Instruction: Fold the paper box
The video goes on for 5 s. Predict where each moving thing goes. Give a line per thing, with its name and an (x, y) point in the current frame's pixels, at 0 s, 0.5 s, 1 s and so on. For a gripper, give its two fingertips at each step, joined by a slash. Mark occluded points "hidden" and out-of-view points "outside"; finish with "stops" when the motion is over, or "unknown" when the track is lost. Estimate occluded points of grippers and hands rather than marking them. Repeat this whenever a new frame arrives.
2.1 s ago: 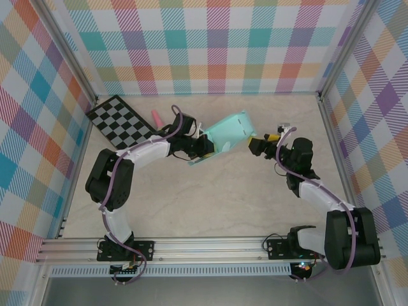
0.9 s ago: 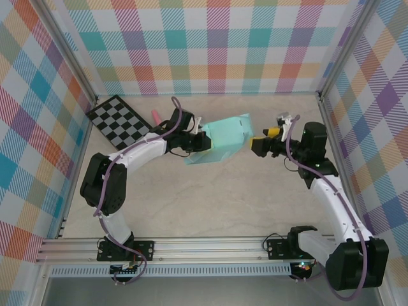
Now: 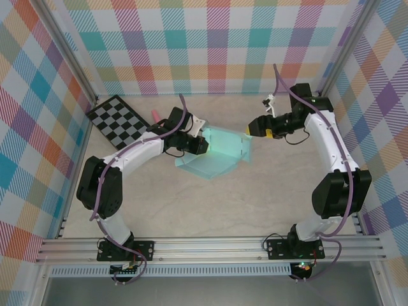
robot's right gripper: (247, 133)/(257, 135) (242, 141)/(251, 142) (237, 146)/(246, 143) (258, 126)/(266, 127) (254, 141)/(257, 140) (237, 144)/(240, 143) (230, 143)/(239, 140) (231, 140)/(237, 139) (231, 138)/(238, 137) (231, 140)/(244, 137) (235, 146)/(247, 140)

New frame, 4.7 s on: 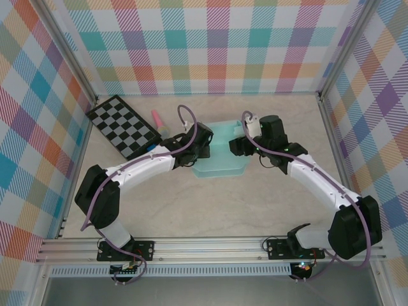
mint green paper box: (221, 149) (222, 149) (222, 148) (222, 148) (221, 147) (220, 147) (219, 148) (221, 149) (222, 161) (214, 174) (207, 180)
robot's left gripper: (201, 147)/(201, 147) (201, 146)/(201, 146) (202, 146)/(202, 146) (203, 147)/(203, 147) (201, 147)/(201, 147) (201, 147)/(201, 147) (199, 147)/(199, 147) (195, 148)/(208, 146) (179, 132)/(201, 127) (184, 146)/(205, 147) (180, 149)/(201, 150)
robot's right gripper: (230, 143)/(243, 138) (242, 143)/(253, 138) (250, 141)/(259, 138) (239, 141)/(243, 138) (232, 139)/(238, 136) (230, 135)/(236, 132) (231, 131)/(232, 131) (236, 136)/(237, 135) (231, 138)/(232, 137) (209, 157)/(209, 156) (206, 156)/(209, 152)

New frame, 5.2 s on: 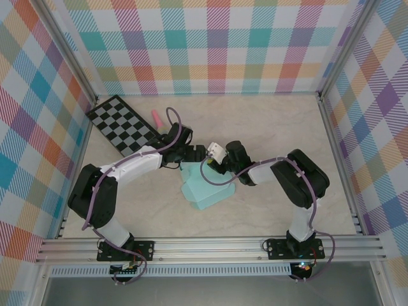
mint green paper box: (207, 180) (208, 178) (211, 177) (212, 176) (213, 175) (213, 174) (213, 171) (214, 169) (215, 168) (215, 168) (221, 168)
robot's left gripper: (181, 154)/(202, 154) (184, 154)/(204, 154) (188, 155)/(206, 153) (191, 157)/(209, 153) (193, 157)/(211, 153) (193, 157)/(210, 153) (192, 156)/(209, 151) (196, 152)/(213, 150) (200, 150)/(213, 148) (202, 150)/(214, 148) (209, 154)/(219, 151)
robot's right gripper: (208, 160)/(212, 154) (210, 159)/(216, 151) (217, 155)/(220, 152) (214, 150)/(218, 148) (213, 154)/(218, 150) (212, 155)/(217, 151) (213, 159)/(219, 154) (215, 157)/(222, 153) (215, 155)/(221, 152) (218, 158)/(226, 152) (220, 160)/(228, 155)

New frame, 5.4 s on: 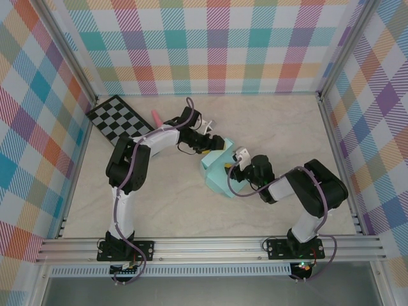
mint green paper box: (225, 168) (228, 166) (228, 166) (225, 174) (220, 187) (221, 187) (220, 187) (219, 186) (218, 182) (222, 182) (224, 183)
robot's left gripper: (214, 152)/(225, 149) (214, 149)/(227, 147) (220, 147)/(229, 147) (217, 156)/(225, 156) (211, 167)/(219, 167) (212, 167)/(219, 167) (213, 168)/(219, 168) (213, 165)/(219, 165) (215, 160)/(221, 161) stops
robot's right gripper: (226, 164)/(233, 158) (228, 153)/(236, 148) (230, 153)/(237, 149) (233, 165)/(240, 160) (222, 172)/(229, 166) (221, 168)/(226, 162) (218, 167)/(222, 162) (220, 161)/(221, 160) (222, 158)/(224, 157) (221, 159)/(227, 156) (223, 162)/(229, 159)

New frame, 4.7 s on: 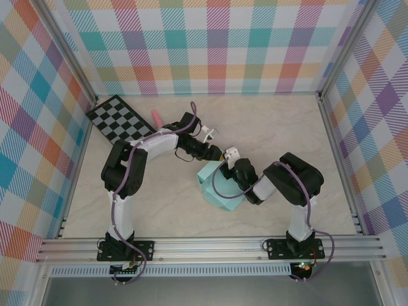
mint green paper box: (224, 182) (224, 183) (221, 180) (223, 180) (226, 180) (227, 180) (230, 182) stops
robot's left gripper: (216, 161)/(223, 161) (218, 161)/(224, 161) (218, 158)/(224, 159) (220, 159)/(226, 160) (221, 160)/(227, 160) (221, 158)/(227, 158) (223, 162)/(228, 162) (223, 164)/(229, 164) (224, 165)/(229, 165) (225, 162)/(230, 162) (221, 162)/(229, 161)
robot's right gripper: (220, 160)/(227, 156) (224, 162)/(228, 160) (226, 160)/(228, 159) (227, 160)/(229, 159) (227, 160)/(233, 157) (229, 159)/(231, 158) (227, 160)/(234, 156) (229, 160)/(236, 156) (230, 161)/(235, 157) (234, 159)/(236, 158) (233, 160)/(240, 156)

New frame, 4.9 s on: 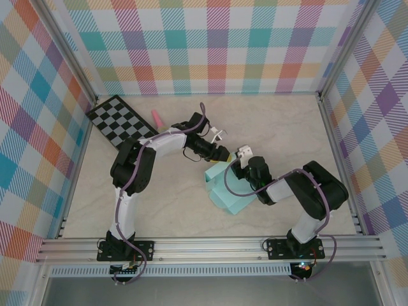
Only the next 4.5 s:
robot's left gripper: (224, 162)/(230, 162) (214, 154)/(223, 153) (202, 156)/(213, 157) (194, 160)/(207, 160) (194, 159)/(207, 158) (195, 158)/(208, 158) (196, 155)/(210, 154) (204, 138)/(220, 147) (222, 148)/(236, 161) (225, 151)/(235, 160)
robot's right gripper: (233, 159)/(240, 156) (232, 162)/(241, 157) (224, 182)/(230, 175) (211, 202)/(216, 190) (202, 185)/(214, 174) (202, 176)/(214, 168) (202, 181)/(213, 171) (254, 142)/(272, 143) (263, 136)/(277, 145) (261, 137)/(274, 147)

